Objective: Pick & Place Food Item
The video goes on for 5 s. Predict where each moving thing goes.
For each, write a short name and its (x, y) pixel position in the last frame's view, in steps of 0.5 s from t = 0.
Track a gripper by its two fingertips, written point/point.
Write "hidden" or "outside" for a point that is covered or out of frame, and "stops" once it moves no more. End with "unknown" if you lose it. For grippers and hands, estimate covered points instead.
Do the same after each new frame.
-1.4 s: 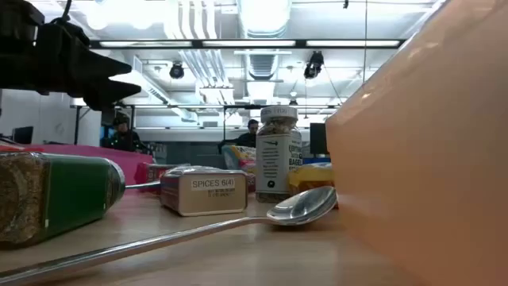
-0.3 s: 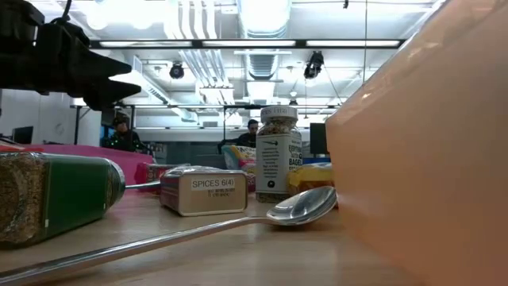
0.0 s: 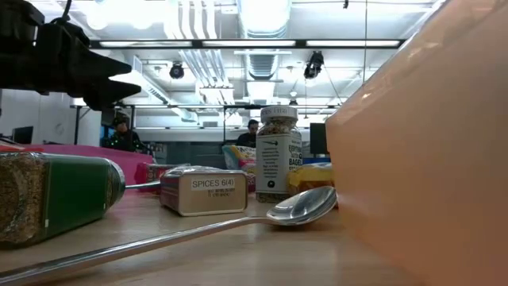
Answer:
robot's right gripper: (390, 78)/(390, 82) (390, 78)/(390, 82) (402, 21)/(401, 29) outside/(403, 8) outside (353, 4)/(352, 14) (320, 22)/(320, 29) (325, 75)/(323, 79) (341, 74)/(329, 82) (350, 97)/(334, 103) (366, 142)/(345, 142)

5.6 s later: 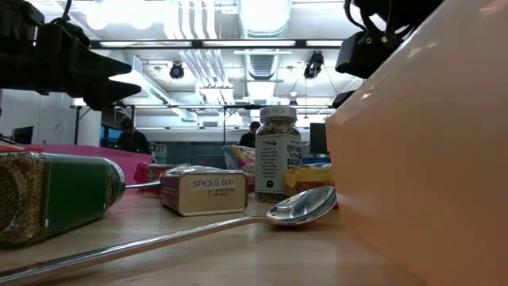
yellow snack bag: (321, 182) (321, 182) (319, 181) (319, 180) (325, 164) (337, 128) (358, 81) (404, 37) (442, 37) (452, 68) hidden
robot's right gripper: (367, 179)/(346, 173) (368, 188)/(348, 179) (357, 179)/(353, 177) (353, 172)/(353, 172) (348, 153)/(348, 153) (344, 106)/(344, 106) (366, 55)/(366, 55) outside outside outside outside

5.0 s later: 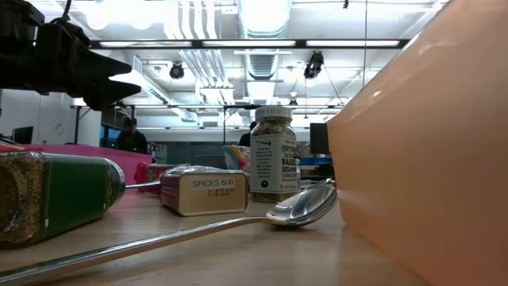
robot's right gripper: outside outside outside outside outside (427, 59)/(421, 80) (338, 58)/(337, 64) (273, 55)/(270, 63) (235, 78)/(235, 85) (241, 93)/(244, 95) (243, 103)/(243, 99)

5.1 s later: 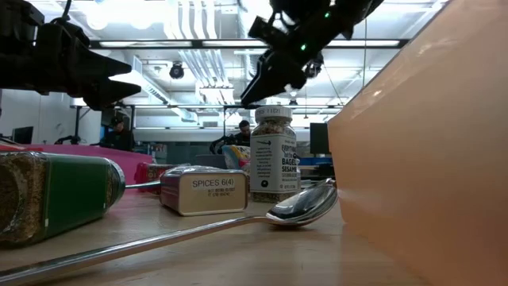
multicolored candy bag: (245, 167) (245, 167) (245, 167) (245, 168) (245, 169) (243, 170) (242, 165) (242, 138) (251, 110) (300, 76) (349, 43)
robot's right gripper: (241, 106)/(241, 102) (225, 136)/(228, 127) (223, 155)/(225, 143) (225, 162)/(229, 150) (228, 163)/(232, 151) (228, 159)/(229, 156) (228, 157)/(228, 157) (224, 129)/(224, 129) (237, 78)/(237, 77) (268, 23)/(268, 23) outside

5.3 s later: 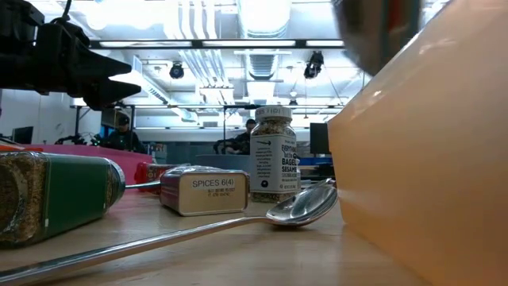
robot's right gripper: outside outside outside outside outside outside outside outside/(402, 6) (320, 35)/(313, 33) (248, 56)/(248, 56) (201, 88)/(209, 87)

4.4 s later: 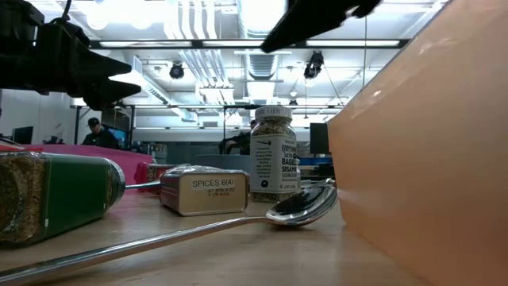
red and silver snack packet: (198, 180) (198, 180) (198, 180) (198, 180) (201, 180) (206, 180) (212, 180) (216, 180) (215, 178) (211, 170) (206, 126)
thin metal utensil: (148, 184) (148, 184) (148, 184) (148, 184) (148, 189) (148, 194) (149, 199) stops
robot's right gripper: (259, 50)/(258, 51) (208, 82)/(216, 82) (165, 123)/(179, 117) (157, 167)/(174, 157) (151, 186)/(166, 173) (166, 197)/(179, 183) (173, 199)/(184, 185) (177, 198)/(181, 191) (177, 194)/(179, 191) (167, 180)/(170, 177) (169, 129)/(171, 127)

